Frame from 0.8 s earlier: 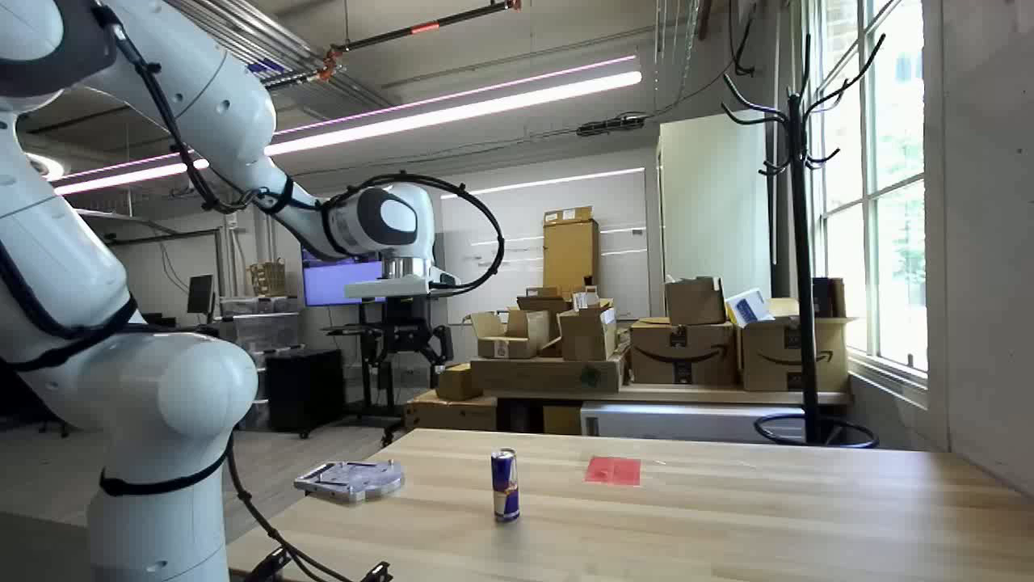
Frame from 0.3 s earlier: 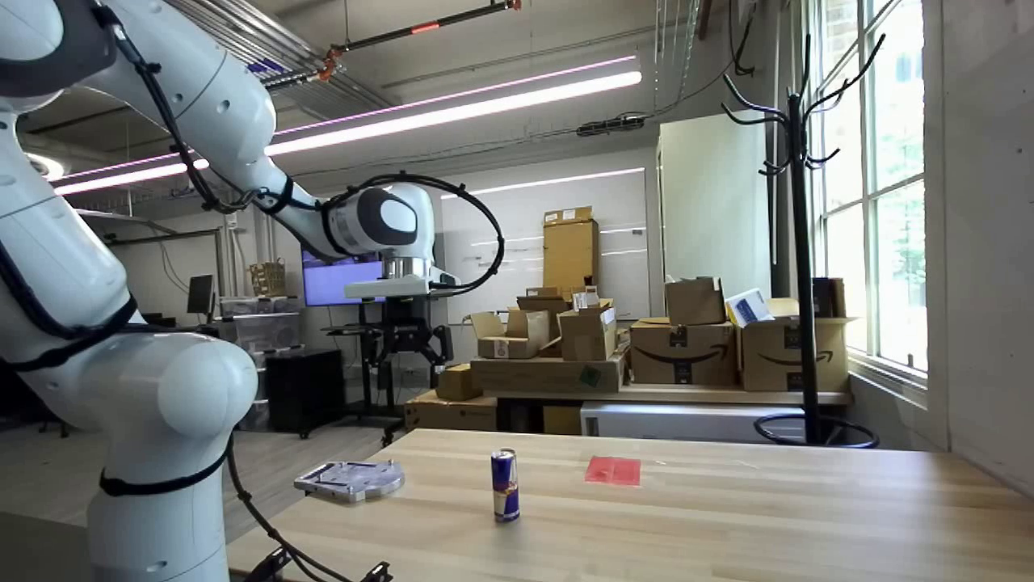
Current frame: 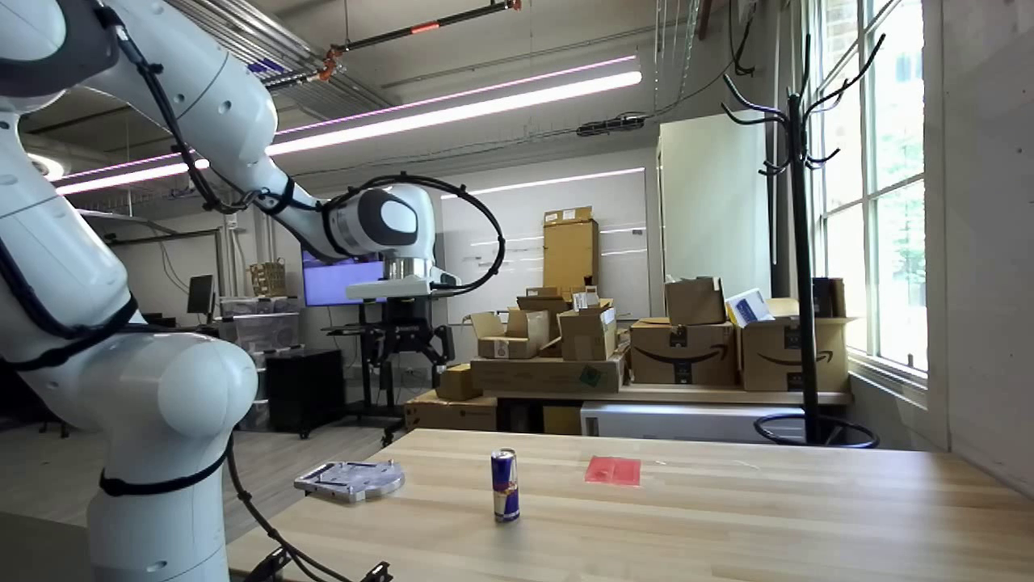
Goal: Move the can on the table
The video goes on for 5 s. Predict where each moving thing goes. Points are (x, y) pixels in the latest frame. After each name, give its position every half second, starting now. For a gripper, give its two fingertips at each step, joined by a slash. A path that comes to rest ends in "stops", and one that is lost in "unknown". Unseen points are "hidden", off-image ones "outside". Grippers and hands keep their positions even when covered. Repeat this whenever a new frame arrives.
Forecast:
blue and silver Red Bull can: (504, 485) (504, 485) (504, 485) (504, 485) (504, 485) (504, 485) (504, 485) (504, 485) (504, 485) (507, 486) (493, 461)
gripper: (436, 388)/(387, 391) (459, 388)/(413, 392) (487, 415)/(445, 415) (512, 432)/(473, 432) (518, 449)/(479, 448) (519, 463)/(479, 461) (522, 468)/(484, 465) (520, 470)/(482, 467) (522, 476)/(484, 472) (519, 477)/(495, 475) (511, 460)/(488, 459)

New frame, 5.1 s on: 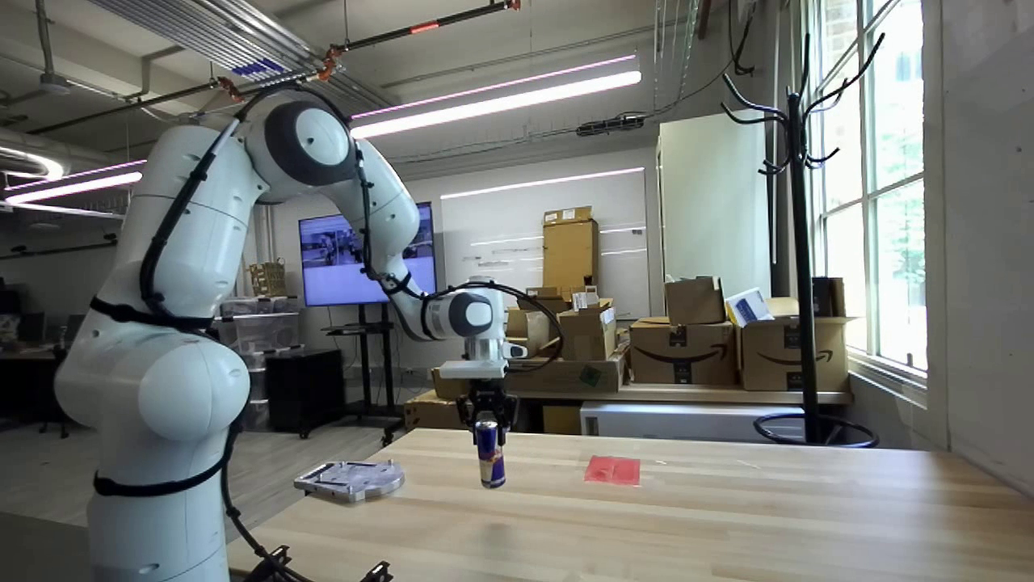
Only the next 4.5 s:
blue and silver Red Bull can: (489, 454) (436, 414) (383, 411) (368, 416) (366, 426) (365, 441) (362, 445) stops
gripper: (502, 446)/(479, 445) (447, 403)/(423, 407) (394, 400)/(371, 406) (379, 404)/(357, 409) (376, 417)/(355, 422) (375, 430)/(354, 436) (370, 438)/(348, 443) (373, 434)/(343, 441) (381, 401)/(346, 408) (411, 374)/(374, 380)

